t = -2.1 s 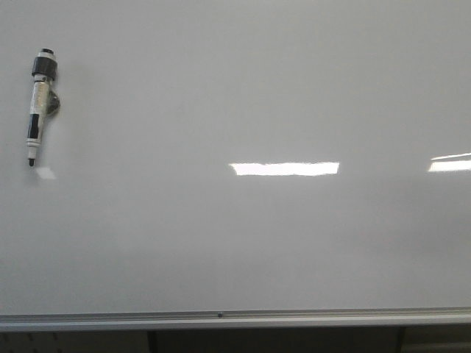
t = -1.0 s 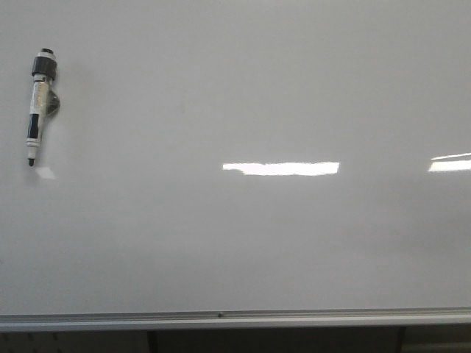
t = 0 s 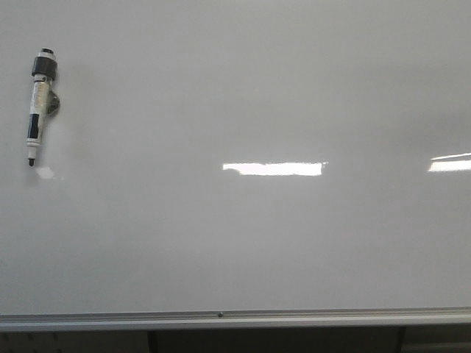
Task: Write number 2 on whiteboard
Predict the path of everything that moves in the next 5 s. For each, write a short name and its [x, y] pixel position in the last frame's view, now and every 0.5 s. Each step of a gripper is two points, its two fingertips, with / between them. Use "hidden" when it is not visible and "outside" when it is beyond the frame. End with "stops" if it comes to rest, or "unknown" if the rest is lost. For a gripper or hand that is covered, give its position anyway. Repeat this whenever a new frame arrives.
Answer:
black and white marker: [41, 105] [41, 105] [41, 105] [41, 105] [41, 105] [41, 105] [40, 103] [31, 83] [59, 49] [103, 23] [123, 19]
left gripper: outside outside outside outside outside [60, 124]/[60, 97] [49, 129]/[66, 104] [40, 117]/[56, 87] [60, 96]/[75, 73] [95, 83]/[112, 63] [113, 85]/[130, 63]

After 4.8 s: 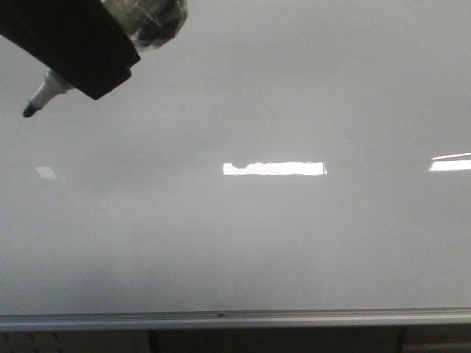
black and white marker: [122, 20] [125, 18] [152, 17] [281, 9] [415, 10] [393, 46] [384, 66] [379, 101] [402, 110] [401, 106] [372, 109]
left gripper: [113, 86]/[130, 64] [115, 84]/[132, 62] [102, 80]/[119, 58] [59, 63]/[75, 40] outside outside outside outside outside outside [263, 130]/[287, 107]
right gripper: outside [218, 3]/[206, 0] [217, 1]/[206, 0] outside [457, 11]/[449, 10] [410, 47]/[414, 58] [387, 67]/[400, 82] [378, 107]/[395, 124] [399, 121]/[416, 141] [417, 125]/[428, 125] [421, 138]/[422, 104]

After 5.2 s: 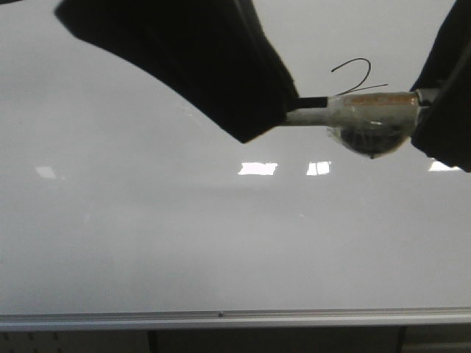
black and white marker: [361, 110] [352, 105] [334, 96] [232, 55] [42, 18] [11, 64] [1, 78] [3, 87] [5, 90] stops
left gripper: [263, 130]/[287, 107] [301, 146]/[320, 122] [284, 128]/[304, 107] [193, 82]/[204, 66] [27, 45]/[19, 42] [8, 91]/[24, 72] [12, 114]/[34, 95] outside outside outside outside
right gripper: [423, 143]/[419, 96] [409, 137]/[404, 91] [408, 136]/[402, 88] outside outside outside outside outside outside outside outside

